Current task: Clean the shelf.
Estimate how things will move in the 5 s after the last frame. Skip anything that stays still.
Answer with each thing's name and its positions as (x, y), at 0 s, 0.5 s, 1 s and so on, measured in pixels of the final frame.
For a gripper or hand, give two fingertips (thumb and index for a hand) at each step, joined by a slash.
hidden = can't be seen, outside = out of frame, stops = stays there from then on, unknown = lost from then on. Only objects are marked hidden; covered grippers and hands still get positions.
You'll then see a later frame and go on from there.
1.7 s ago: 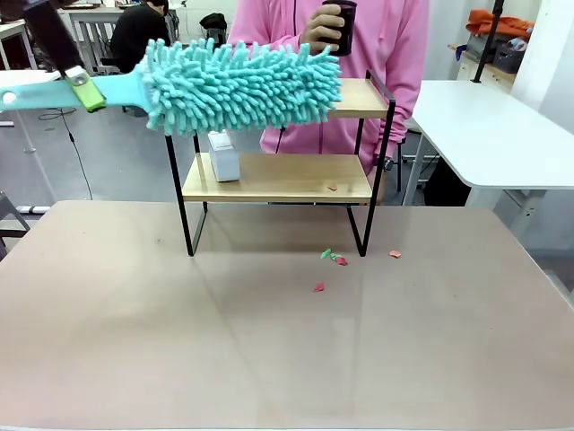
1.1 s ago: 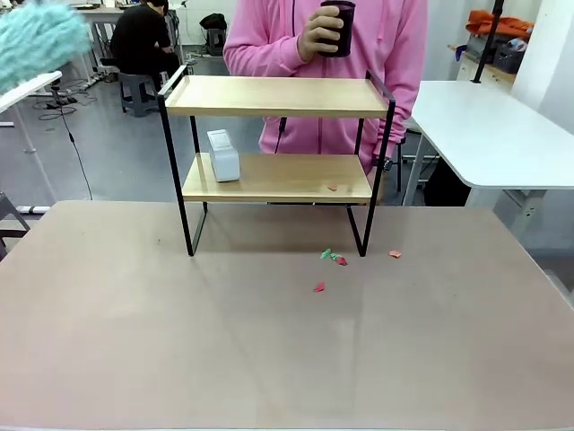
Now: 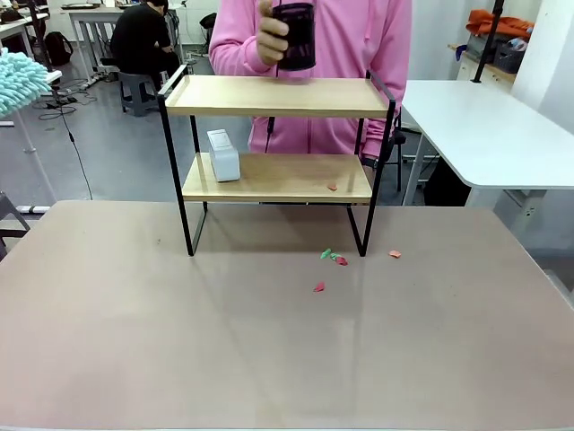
turquoise microfiber duster: (20, 81) hidden hidden hidden hidden hidden hidden (130, 88) (157, 205) (184, 302) (194, 303)
black mesh pen cup: (293, 37) (289, 43) (286, 49) (282, 55) (278, 62) stops
robot's right gripper: outside outside outside (572, 205)/outside outside (572, 202)/outside (497, 194)/(529, 175) (458, 184)/(477, 164) (436, 196)/(455, 175) (363, 246)/(372, 233) (337, 293)/(346, 288)

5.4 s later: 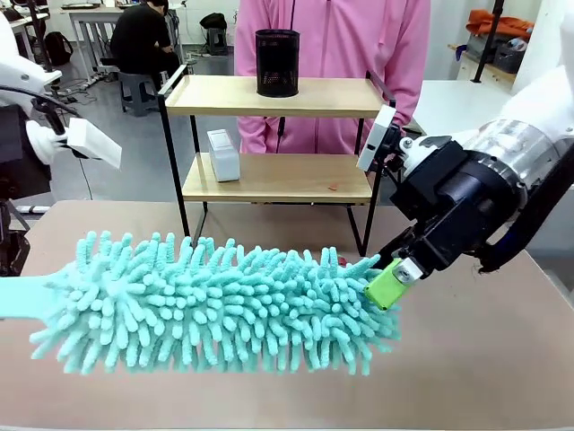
turquoise microfiber duster: (202, 304) (206, 302) (207, 307) (209, 311) (211, 313) (253, 289) (386, 178) (549, 32) (531, 81) (503, 171) (504, 171)
hand on the right: outside outside outside outside outside outside (367, 197)/(375, 208) (367, 197)/(374, 208) (369, 194)/(375, 205) (398, 168)/(394, 180) (452, 122)/(434, 139)
robot's left gripper: outside outside outside outside outside/(10, 328) outside/(22, 259) outside outside/(2, 140) outside stops
robot's right gripper: (343, 308)/(365, 298) (337, 319)/(352, 313) (337, 325)/(348, 320) (340, 328)/(343, 326) (341, 329)/(344, 328) (369, 316)/(374, 313) (501, 218)/(513, 211) outside (572, 168)/outside (542, 206)/(547, 199) (538, 206)/(544, 200)

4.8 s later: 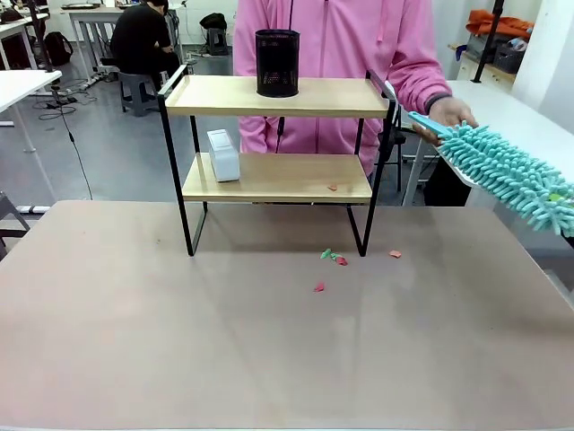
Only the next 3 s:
turquoise microfiber duster: (504, 172) (503, 170) (496, 163) (466, 86) (388, 29) (336, 21) (329, 19)
hand on the right: (454, 123)/(434, 142) (448, 121)/(434, 134) (443, 117)/(431, 128) (413, 92)/(414, 103) (363, 67)/(363, 76) (332, 59)/(327, 68) (326, 56)/(322, 65)
robot's left gripper: outside outside outside outside outside/(5, 145) (130, 169)/(141, 213) (106, 159)/(119, 202)
robot's right gripper: (541, 206)/(546, 199) (537, 205)/(542, 198) (530, 208)/(545, 189) (524, 210)/(558, 171) (503, 206)/(539, 162) (391, 227)/(404, 188) (396, 223)/(410, 184)

